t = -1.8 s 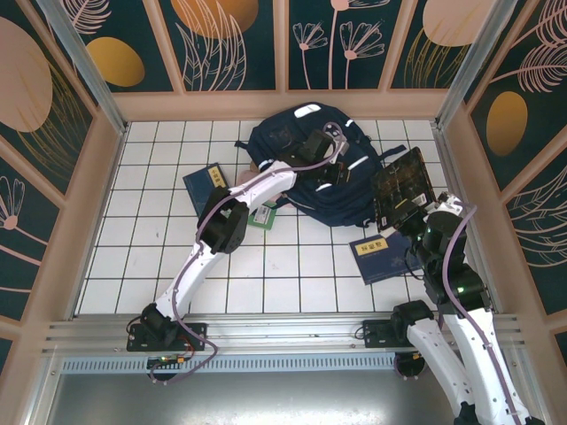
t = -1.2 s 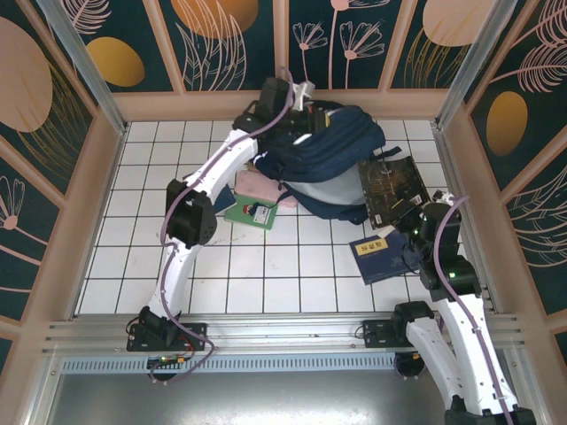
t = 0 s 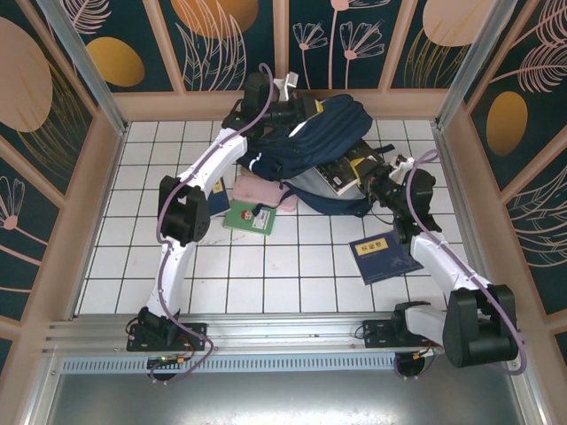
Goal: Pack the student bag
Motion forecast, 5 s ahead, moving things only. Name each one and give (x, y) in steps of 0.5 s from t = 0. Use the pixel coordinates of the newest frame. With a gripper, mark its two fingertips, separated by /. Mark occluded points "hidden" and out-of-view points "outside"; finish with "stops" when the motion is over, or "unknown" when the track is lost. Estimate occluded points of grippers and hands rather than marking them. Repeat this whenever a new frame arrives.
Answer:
black book: (346, 160) (326, 151) hidden hidden hidden hidden hidden hidden hidden hidden hidden
blue book with yellow label: (386, 256) (386, 256) (386, 256) (386, 256) (386, 256) (386, 256) (379, 256) (324, 260) (295, 262) (290, 264) (283, 266)
robot's left gripper: (319, 108)/(319, 107) (317, 107)/(317, 106) (314, 104)/(314, 104) (313, 104)/(314, 103) (332, 144)/(337, 141) (307, 166)/(321, 161) (283, 203)/(298, 199) (268, 245)/(283, 241) (248, 241)/(268, 237) (242, 273)/(260, 266) (251, 273)/(266, 265)
robot's right gripper: (353, 162)/(353, 165) (331, 153)/(331, 156) (302, 137)/(311, 155) (324, 145)/(338, 162) (394, 184)/(410, 204) (412, 226)/(427, 253) (392, 224)/(411, 247) (338, 247)/(358, 263) (312, 264)/(333, 270) (307, 251)/(329, 254) (293, 262)/(313, 263)

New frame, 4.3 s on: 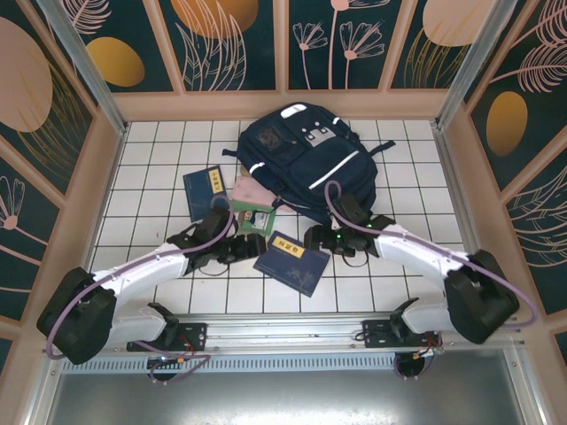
blue book with yellow label: (292, 263) (286, 265) (279, 268) (276, 267) (275, 264) (277, 253) (280, 237) (276, 232) (273, 226) (268, 208) (267, 191)
robot's left gripper: (246, 252)/(264, 247) (249, 273)/(265, 265) (251, 273)/(267, 264) (251, 274)/(267, 264) (250, 272)/(266, 264) (239, 263)/(251, 251) (251, 240)/(257, 228) (259, 230)/(261, 222) (258, 217)/(259, 216) (240, 197)/(240, 196) (244, 186)/(244, 184)
robot's right gripper: (309, 243)/(332, 247) (302, 253)/(322, 256) (290, 265)/(306, 268) (284, 263)/(293, 266) (285, 266)/(287, 267) (289, 250)/(290, 251) (290, 235)/(291, 236) (287, 233)/(288, 234) (301, 217)/(312, 224) (301, 217)/(310, 230) (281, 211)/(287, 224)

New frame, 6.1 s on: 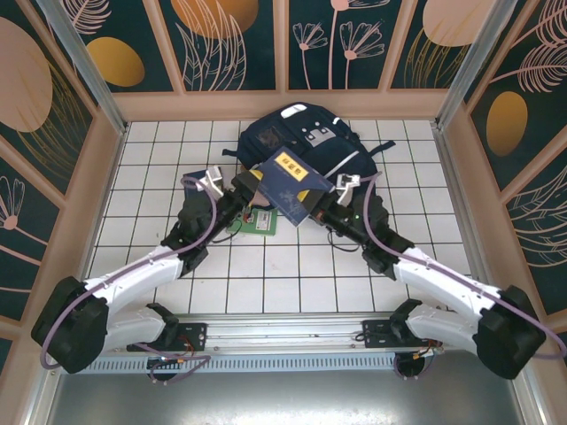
navy backpack: (312, 163) (312, 163) (312, 163) (312, 163) (312, 163) (311, 159) (310, 154) stops
blue book with yellow label: (293, 185) (353, 192) (394, 196) (397, 196) (397, 196) (393, 194) (388, 190) (365, 179) (338, 169) hidden hidden
robot's left gripper: (255, 185)/(259, 174) (313, 160)/(328, 155) (332, 166)/(344, 163) (336, 172)/(347, 171) (335, 172)/(342, 173) (339, 168)/(340, 168) (316, 109)/(317, 109) (315, 108)/(316, 107) (317, 109)/(318, 108) (311, 106)/(311, 105) (310, 105)/(311, 105)
robot's right gripper: (301, 195)/(302, 196) (382, 195)/(383, 197) (395, 203)/(397, 205) (400, 203)/(401, 205) (399, 203)/(401, 205) (399, 204)/(400, 206) (403, 203)/(404, 205) (369, 189)/(370, 190) (333, 164)/(334, 165) (304, 138)/(316, 157) (332, 155)/(348, 174)

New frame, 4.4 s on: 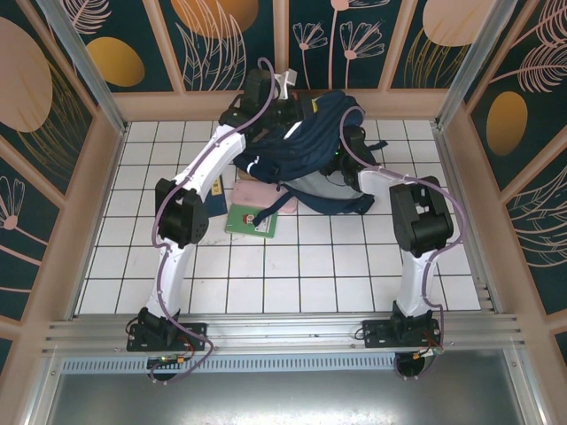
navy backpack: (308, 152) (308, 152) (308, 151) (311, 155) (325, 171) (338, 181) stops
robot's left gripper: (313, 106)/(313, 106) (310, 105)/(311, 105) (310, 104)/(311, 104) (315, 102)/(316, 102) (351, 133)/(352, 133) (373, 153)/(378, 152) (289, 142)/(305, 137) (221, 207)/(236, 194) (224, 212)/(237, 199) (229, 213)/(242, 200) (231, 217)/(244, 204)
robot's right gripper: (303, 141)/(312, 157) (323, 147)/(338, 166) (366, 176)/(382, 193) (370, 194)/(370, 194) (357, 222)/(357, 222) (375, 222)/(385, 240) (395, 209)/(409, 228) (278, 217)/(297, 222) (259, 225)/(277, 233) (257, 221)/(272, 230) (256, 216)/(265, 224)

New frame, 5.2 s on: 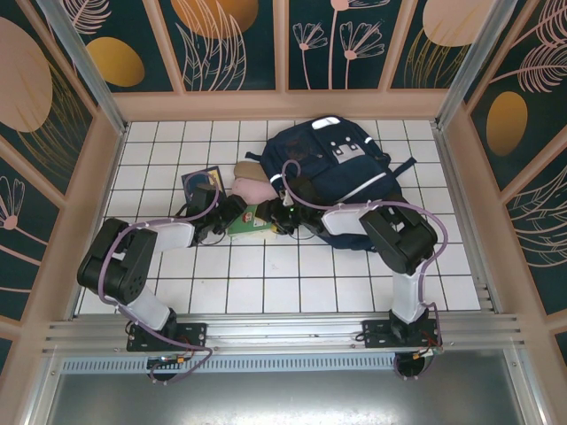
small green notebook: (250, 219) (249, 213) (249, 207) (247, 201) (245, 196) (238, 196) (242, 187) (239, 179) (226, 191) (211, 207) (208, 210)
robot's left gripper: (230, 219)/(243, 206) (222, 216)/(237, 201) (207, 219)/(222, 201) (225, 210)/(230, 196) (221, 197)/(223, 193) (213, 192)/(215, 188) (218, 185)/(219, 181) (214, 176)/(213, 172) (214, 164)/(213, 163) (203, 175)/(208, 162) (182, 234)/(191, 219)
robot's right gripper: (255, 216)/(264, 223) (253, 212)/(257, 215) (251, 197)/(255, 201) (249, 190)/(252, 195) (252, 189)/(260, 199) (263, 171)/(284, 186) (260, 187)/(272, 208) (247, 177)/(250, 199) (239, 193)/(243, 216) (252, 188)/(266, 206) (226, 191)/(242, 194)

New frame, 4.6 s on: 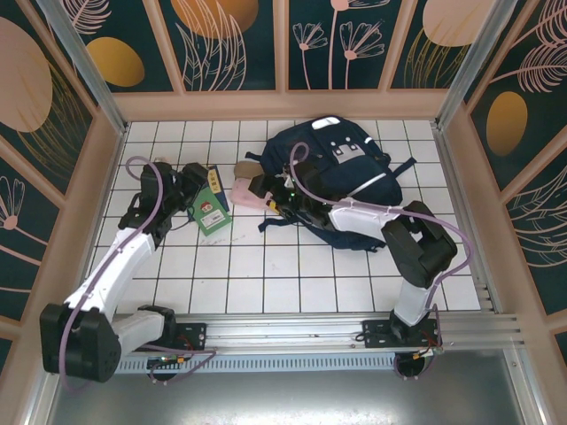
small green notebook: (208, 210) (208, 211) (208, 211) (209, 209) (213, 210) (223, 214) (233, 215) (239, 212) (242, 209) (243, 206) (244, 201)
robot's left gripper: (195, 185)/(203, 170) (187, 239)/(195, 224) (195, 231)/(200, 221) (198, 226)/(201, 220) (202, 221)/(203, 220) (190, 220)/(201, 204) (207, 231)/(217, 212) (218, 219)/(223, 204) (226, 212)/(229, 197) (219, 221)/(227, 205) (229, 230)/(234, 211)
robot's right gripper: (250, 188)/(267, 202) (222, 196)/(237, 197) (211, 210)/(225, 210) (213, 215)/(228, 216) (224, 216)/(229, 218) (233, 224)/(233, 224) (248, 218)/(249, 218) (251, 223)/(252, 223) (254, 217)/(254, 217) (256, 214)/(256, 214) (255, 210)/(255, 210)

